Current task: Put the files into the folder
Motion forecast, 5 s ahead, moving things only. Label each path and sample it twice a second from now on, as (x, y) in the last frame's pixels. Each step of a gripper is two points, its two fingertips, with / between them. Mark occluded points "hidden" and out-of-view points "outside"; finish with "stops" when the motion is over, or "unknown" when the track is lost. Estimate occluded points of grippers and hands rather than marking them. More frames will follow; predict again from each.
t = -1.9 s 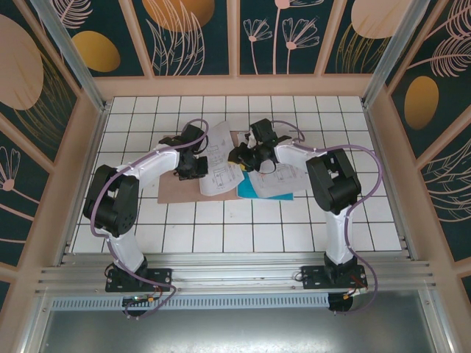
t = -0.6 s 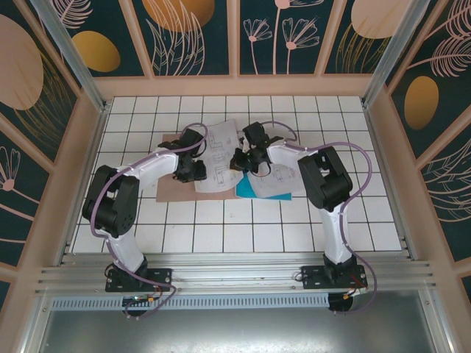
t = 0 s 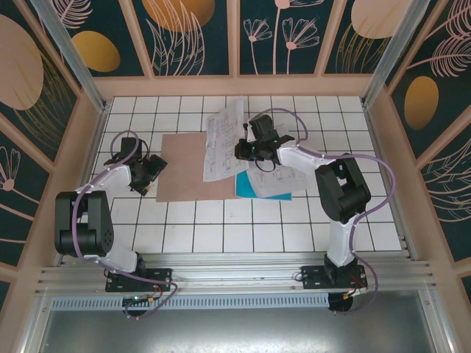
white sheet with diagrams: (225, 142) (226, 135) (220, 137) (217, 140) (215, 146) (208, 149) (202, 153) (197, 156) (194, 158) (191, 160) (189, 163)
robot's left gripper: (149, 185)/(162, 167) (153, 190)/(164, 169) stops
robot's right gripper: (237, 153)/(237, 153) (237, 148)/(237, 148) (233, 152)/(233, 151) (229, 154)/(229, 154) (229, 160)/(229, 160) (224, 164)/(224, 164) (215, 165)/(215, 165) (208, 167)/(209, 167) (206, 169)/(206, 169) (204, 174)/(204, 174) (202, 176)/(202, 176)

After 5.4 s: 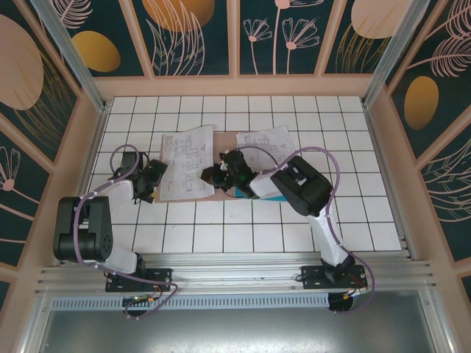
pinkish-brown folder: (224, 165) (234, 158) (235, 157) (238, 155) (239, 154) (239, 153) (239, 153) (239, 152) (242, 154) (242, 157) (240, 161)
white sheet with diagrams: (188, 165) (197, 159) (199, 158) (201, 157) (202, 156) (201, 155) (201, 156) (202, 158) (206, 159) (206, 161) (203, 165)
white diagram sheet with red marks: (271, 161) (279, 150) (280, 149) (282, 147) (284, 144) (283, 143) (282, 142) (282, 139) (285, 143) (285, 147) (284, 153)
blue sheet: (262, 167) (272, 155) (272, 154) (275, 151) (277, 149) (276, 148) (276, 147) (276, 145) (279, 148) (279, 152) (277, 158)
robot's left gripper: (156, 192)/(166, 171) (156, 192)/(166, 170) (157, 192)/(166, 171) (173, 186)/(182, 167) (178, 186)/(186, 168) (178, 185)/(186, 168) (181, 184)/(188, 166) (191, 179)/(200, 162) (197, 183)/(207, 168) (192, 186)/(204, 172) (189, 187)/(203, 174)
robot's right gripper: (201, 176)/(202, 177) (208, 162)/(216, 167) (211, 161)/(219, 164) (215, 160)/(221, 162) (219, 162)/(220, 162) (218, 162)/(218, 162) (216, 163)/(216, 164) (217, 165)/(217, 166) (216, 163)/(223, 167) (232, 153)/(244, 159) (237, 171)/(248, 177)

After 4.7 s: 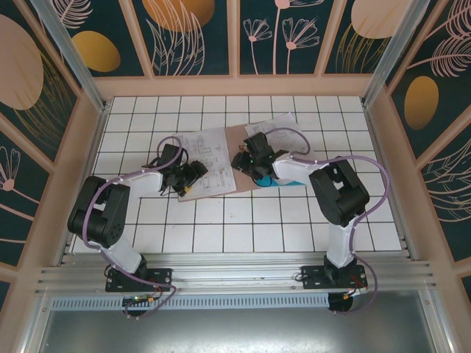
pinkish-brown folder: (241, 158) (240, 163) (239, 165) stops
white diagram sheet with red marks: (284, 149) (284, 155) (283, 159) stops
blue sheet: (277, 154) (277, 161) (276, 165) stops
robot's left gripper: (190, 186)/(204, 173) (187, 187)/(202, 175) (185, 190)/(200, 178) (218, 185)/(231, 172) (220, 194)/(231, 181) (218, 196)/(229, 183) stops
robot's right gripper: (236, 164)/(247, 170) (237, 173)/(247, 179) (234, 177)/(245, 184) (236, 168)/(247, 176) (235, 168)/(244, 177) (230, 161)/(238, 170) (229, 164)/(238, 173) (230, 165)/(239, 173) (230, 166)/(240, 174) stops

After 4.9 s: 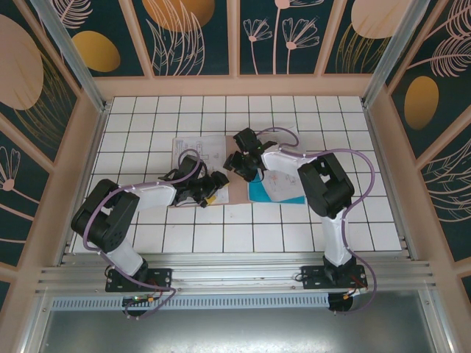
robot's left gripper: (215, 197)/(227, 184) (214, 197)/(226, 184) (214, 197)/(226, 184) (214, 197)/(226, 184) (214, 197)/(226, 184) (213, 197)/(225, 184) (213, 198)/(225, 184) (213, 198)/(225, 184) (212, 198)/(224, 184) (208, 196)/(220, 185) (241, 188)/(249, 182)
robot's right gripper: (230, 170)/(242, 177) (233, 166)/(245, 172) (235, 148)/(250, 155) (229, 163)/(242, 169) (230, 167)/(243, 173) (232, 168)/(245, 174) (234, 167)/(246, 174) (237, 151)/(251, 159) (248, 163)/(260, 173) (268, 160)/(278, 171) (288, 172)/(296, 184)

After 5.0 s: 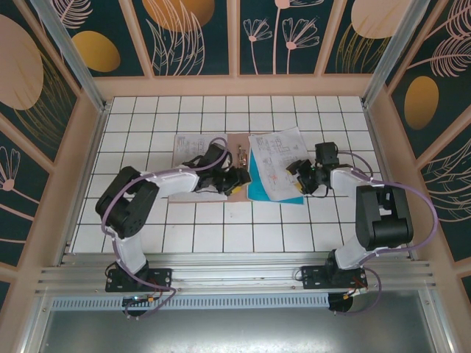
white diagram sheet with red marks: (283, 163) (283, 163) (277, 167) (277, 169) (277, 169) (275, 168) (273, 167) stops
robot's left gripper: (241, 187)/(249, 181) (247, 192)/(254, 187) (249, 195)/(257, 188) (249, 194)/(256, 189) (251, 194)/(255, 191) (254, 191)/(254, 191) (249, 191)/(249, 191) (249, 192)/(249, 192) (249, 191)/(249, 191) (250, 190)/(250, 190) (246, 193)/(252, 185)
robot's right gripper: (288, 172)/(296, 184) (289, 173)/(295, 186) (278, 179)/(282, 193) (277, 181)/(279, 196) (276, 179)/(277, 194) (278, 159)/(282, 174) (278, 160)/(285, 175) (278, 160)/(285, 173) (279, 159)/(287, 172) (285, 150)/(292, 163) (285, 151)/(293, 165)

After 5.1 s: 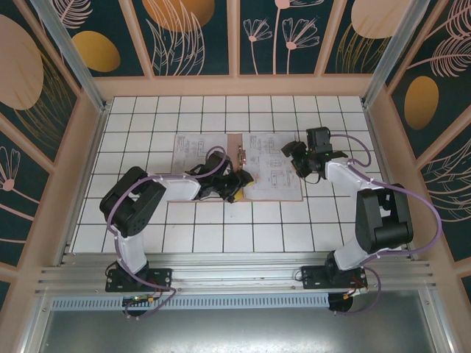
pinkish-brown folder: (235, 167) (235, 167) (235, 167) (235, 167) (235, 167) (236, 167) (236, 166) (238, 165) (245, 164) (251, 162) (254, 161)
white sheet with diagrams: (199, 167) (199, 167) (199, 167) (199, 167) (199, 167) (199, 167) (200, 166) (203, 166) (213, 170) (222, 173) (226, 174)
white diagram sheet with red marks: (271, 166) (271, 166) (271, 166) (271, 166) (271, 166) (271, 166) (272, 165) (274, 163) (281, 156) (287, 149) (289, 146)
robot's left gripper: (243, 193)/(252, 183) (228, 186)/(239, 175) (203, 183)/(210, 177) (199, 191)/(206, 185) (199, 191)/(206, 185) (199, 191)/(206, 185) (199, 190)/(206, 184) (201, 189)/(207, 183) (216, 191)/(222, 186) (235, 195)/(241, 191) (239, 195)/(244, 192)
robot's right gripper: (285, 152)/(293, 165) (266, 139)/(277, 149) (237, 136)/(250, 142) (232, 136)/(245, 141) (230, 139)/(243, 143) (227, 141)/(240, 145) (225, 141)/(238, 145) (249, 144)/(261, 152) (273, 153)/(279, 165) (263, 150)/(267, 161) (259, 152)/(262, 159)

